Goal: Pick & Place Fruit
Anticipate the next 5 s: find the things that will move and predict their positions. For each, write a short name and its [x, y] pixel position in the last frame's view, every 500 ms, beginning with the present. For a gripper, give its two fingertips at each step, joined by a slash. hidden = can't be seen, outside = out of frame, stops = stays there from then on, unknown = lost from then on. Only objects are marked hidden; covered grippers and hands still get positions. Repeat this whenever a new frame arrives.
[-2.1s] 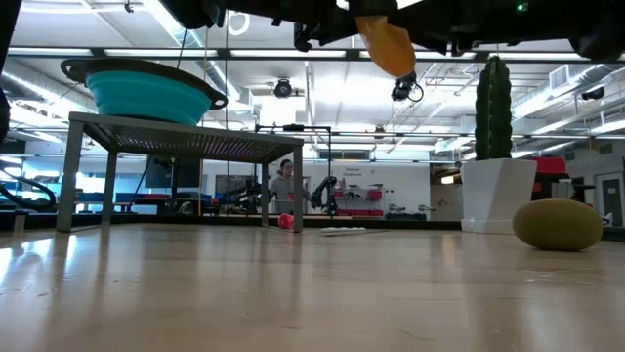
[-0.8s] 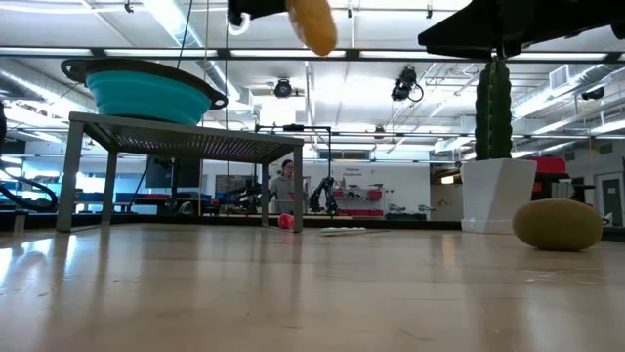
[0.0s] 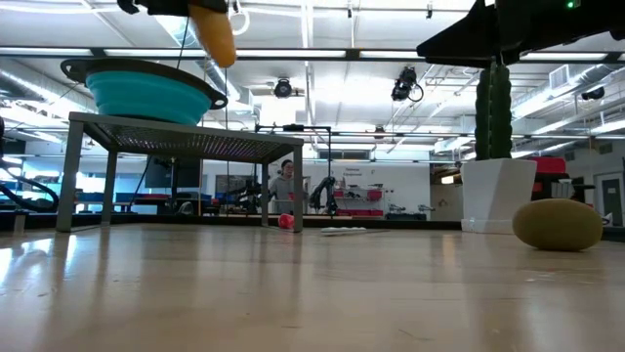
orange oblong toy food: [212, 28] [201, 38] [191, 43] [189, 52] [187, 65] hidden hidden hidden hidden hidden hidden
robot's left gripper: [205, 15]/[226, 9] [193, 24]/[216, 26] [185, 28]/[208, 31] [182, 35]/[204, 41] [178, 49]/[201, 58] [176, 48]/[208, 53] [221, 30]/[250, 13] outside outside stops
robot's right gripper: [417, 52]/[425, 59] [418, 55]/[426, 61] [418, 57]/[426, 63] [419, 61]/[426, 71] [416, 64]/[425, 72] [415, 63]/[423, 72] [413, 64]/[422, 74] [412, 67]/[421, 76] [411, 75]/[412, 93] [512, 164]/[485, 177] [561, 199]/[525, 199]

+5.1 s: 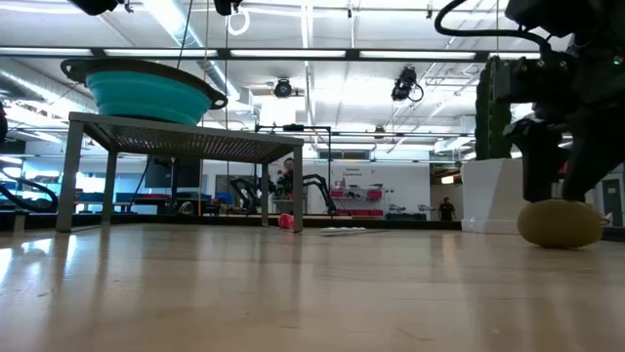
brown kiwi: [561, 224] [549, 223] [537, 214] [525, 206] [500, 140] [464, 42] hidden hidden hidden hidden hidden
robot's right gripper: [566, 202]/[529, 201] [556, 222]/[527, 210] [546, 234]/[522, 218] [536, 228]/[520, 218] [500, 137]/[482, 146] [452, 7]/[437, 30] outside outside outside stops

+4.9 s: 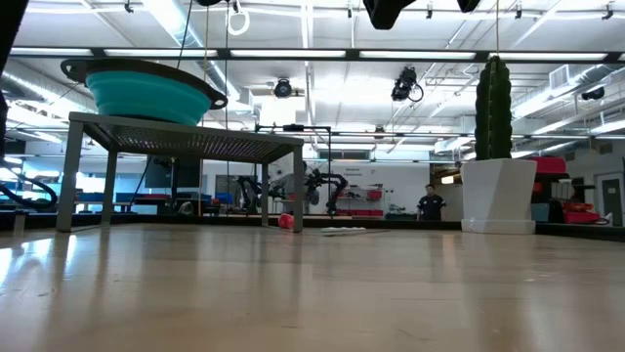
brown kiwi: hidden hidden hidden hidden hidden hidden hidden hidden hidden [398, 22] [364, 27]
robot's left gripper: outside outside outside outside outside outside outside outside outside outside [374, 21]/[398, 28]
robot's right gripper: outside outside outside outside outside outside outside outside outside outside outside/[465, 32]

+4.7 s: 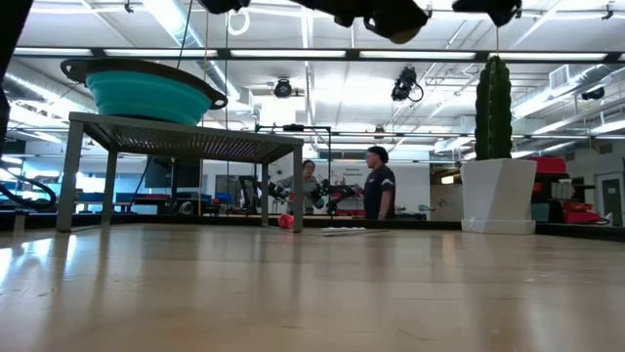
brown kiwi: [398, 22] [341, 30] [280, 36] [210, 39] [186, 50] [179, 53] hidden hidden hidden hidden hidden
robot's left gripper: [394, 7]/[424, 17] [357, 32]/[378, 35] [281, 32]/[304, 26] [212, 41]/[237, 32] [176, 53]/[208, 55] [166, 54]/[199, 58] [165, 55]/[199, 57] [162, 56]/[203, 59] [177, 56]/[215, 51] outside outside
robot's right gripper: outside/[453, 10] [489, 20]/[469, 52] [483, 75]/[466, 99] [470, 59]/[455, 85] [470, 60]/[455, 86] [470, 59]/[454, 85] [470, 59]/[454, 85] [470, 59]/[454, 85] [470, 59]/[454, 85] [539, 41]/[492, 84] outside

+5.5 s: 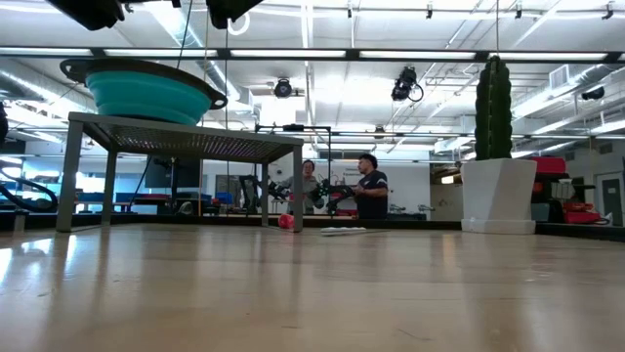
robot's right gripper: outside outside outside outside outside outside [480, 68]/[461, 86] outside/[433, 14] outside outside/[444, 5] outside/[441, 3]

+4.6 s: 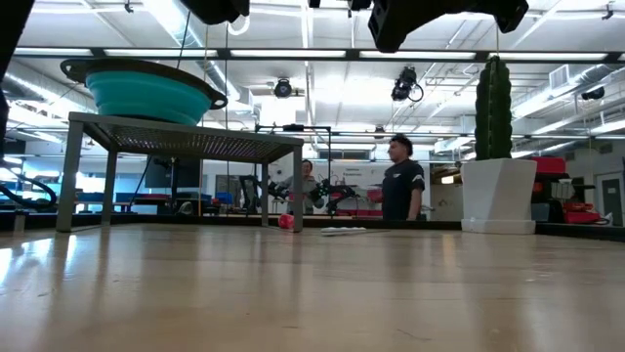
robot's left gripper: outside outside outside outside outside outside outside outside outside [256, 15]/[278, 18] [171, 56]/[198, 54]
robot's right gripper: outside/[444, 6] outside outside outside outside outside outside outside outside/[451, 6] outside/[448, 31] outside/[437, 37]

